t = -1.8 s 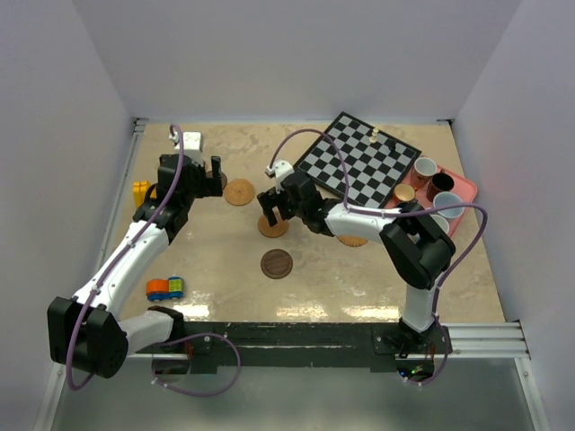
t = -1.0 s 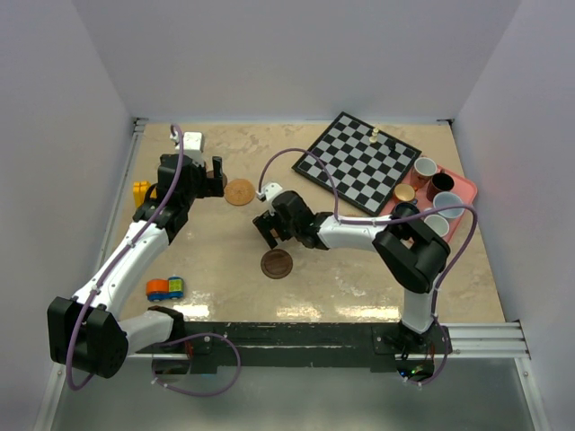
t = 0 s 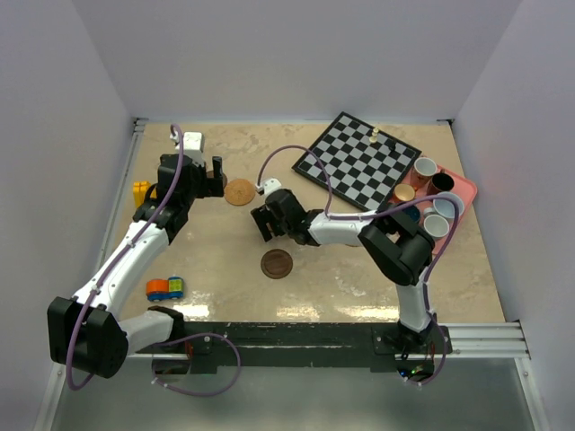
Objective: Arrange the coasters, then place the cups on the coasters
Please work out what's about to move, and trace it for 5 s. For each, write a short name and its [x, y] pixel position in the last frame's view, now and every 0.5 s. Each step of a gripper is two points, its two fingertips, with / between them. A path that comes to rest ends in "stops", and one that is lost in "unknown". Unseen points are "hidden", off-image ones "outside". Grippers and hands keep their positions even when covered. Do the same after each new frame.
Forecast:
light wooden coaster: [274, 221] [277, 209] [273, 205] [271, 203] [271, 203] [269, 201] stops
robot's right gripper: [265, 228]/[286, 215] [268, 215]/[288, 204] [264, 211]/[283, 200] [262, 210]/[282, 199] [262, 210]/[282, 199] [260, 213]/[283, 199] [271, 225]/[294, 211] [264, 263]/[289, 247] [268, 275]/[294, 260] [265, 273]/[292, 259] [264, 271]/[289, 257]

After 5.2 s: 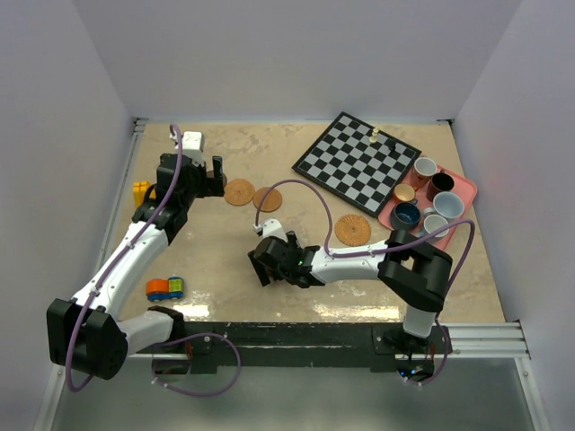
robot's right gripper: [264, 271]/[289, 257] [285, 240]/[310, 233] [288, 229]/[313, 222] [285, 224]/[310, 217] [285, 220]/[309, 214] [285, 218]/[309, 212] [284, 218]/[310, 211] [283, 217]/[310, 211] [283, 218]/[309, 211] [289, 225]/[316, 218] [326, 213]/[344, 212]

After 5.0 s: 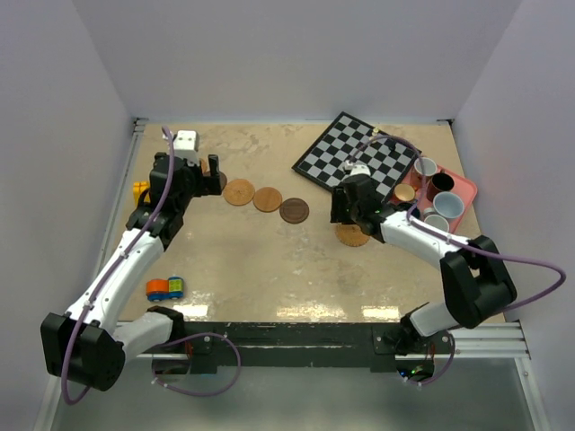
woven rattan coaster: [353, 230] [353, 229] [350, 227] [344, 225] [333, 225] [328, 225] stops
robot's right gripper: [331, 213]/[346, 213] [356, 222]/[356, 222] [353, 223]/[353, 223] [346, 223]/[346, 223] [335, 223]/[335, 223] [330, 222]/[330, 222] [327, 222]/[327, 222] [325, 221]/[325, 221] stops

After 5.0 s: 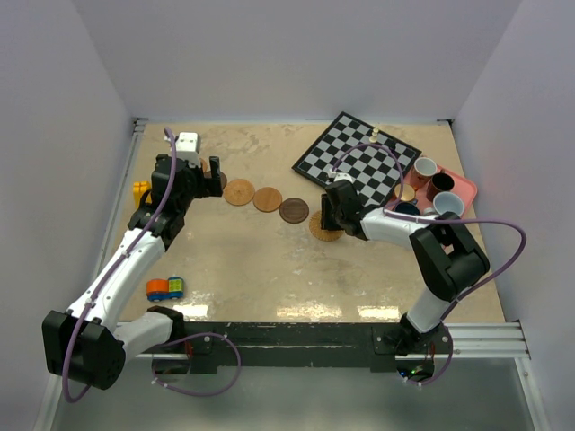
robot's left gripper: [186, 173]/[219, 175] [186, 173]/[219, 174] [186, 173]/[219, 175] [186, 173]/[219, 175] [186, 173]/[219, 175] [186, 173]/[219, 175] [186, 171]/[219, 174] [189, 169]/[223, 172] [204, 171]/[237, 178] stops
robot's right gripper: [322, 222]/[330, 221] [322, 220]/[328, 220] [319, 219]/[326, 219] [318, 218]/[324, 217] [317, 217]/[324, 217] [313, 201]/[324, 201] [332, 163]/[354, 163] [415, 151]/[440, 160] [426, 171]/[446, 180] [429, 189]/[444, 195] [432, 196]/[440, 199]

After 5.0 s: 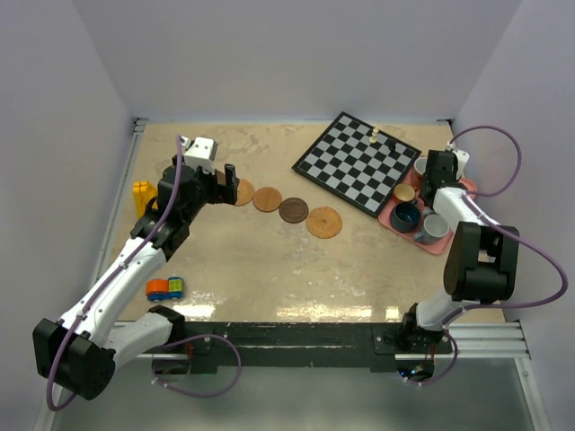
pale blue cup: [447, 207] [447, 207] hidden hidden [349, 165] [301, 185] [296, 189] hidden hidden [292, 221] [286, 226]
robot's left gripper: [205, 173]/[238, 179] [204, 172]/[237, 178] [204, 171]/[237, 178] [214, 170]/[245, 182] [252, 181]/[274, 204] [276, 200]/[298, 222] [275, 196]/[295, 209] [281, 201]/[282, 202] [280, 222]/[281, 222] [276, 243]/[276, 243] [264, 240]/[273, 246]
robot's right gripper: [433, 196]/[440, 200] [441, 199]/[442, 200] [447, 197]/[448, 198] [435, 159]/[436, 160] [332, 154]/[333, 154] [290, 174]/[291, 174] [281, 178]/[282, 178] [280, 178]/[281, 178] [279, 199]/[280, 199] [283, 211]/[284, 211] [280, 215]/[281, 215]

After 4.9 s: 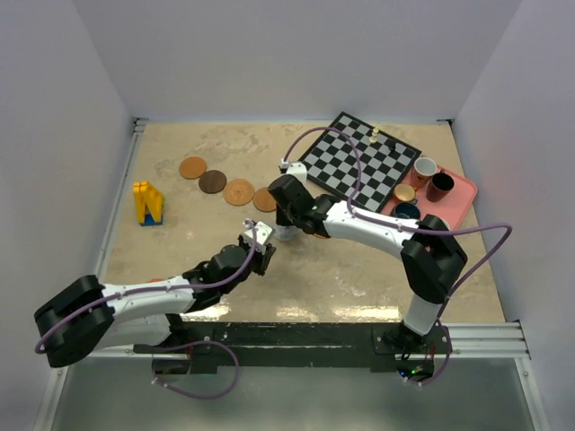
pale blue cup: [287, 225] [285, 227] [284, 227] [285, 225] [286, 223] [285, 222] [284, 222] [287, 224] [279, 217] [252, 187] [218, 159]
robot's left gripper: [269, 243]/[276, 247] [256, 242]/[270, 249] [248, 241]/[272, 252] [256, 235]/[280, 244] [266, 234]/[285, 240] [270, 238]/[279, 241] [274, 239]/[278, 240] [277, 245]/[281, 247] [264, 231]/[268, 233] [239, 202]/[243, 204] [208, 173]/[211, 174]
robot's right gripper: [280, 214]/[281, 214] [269, 223]/[276, 222] [250, 210]/[273, 208] [301, 158]/[325, 161] [329, 159]/[353, 163] [328, 164]/[352, 167] [331, 165]/[354, 169] [334, 164]/[358, 167] [338, 161]/[363, 165] [343, 159]/[368, 161] [339, 165]/[364, 165]

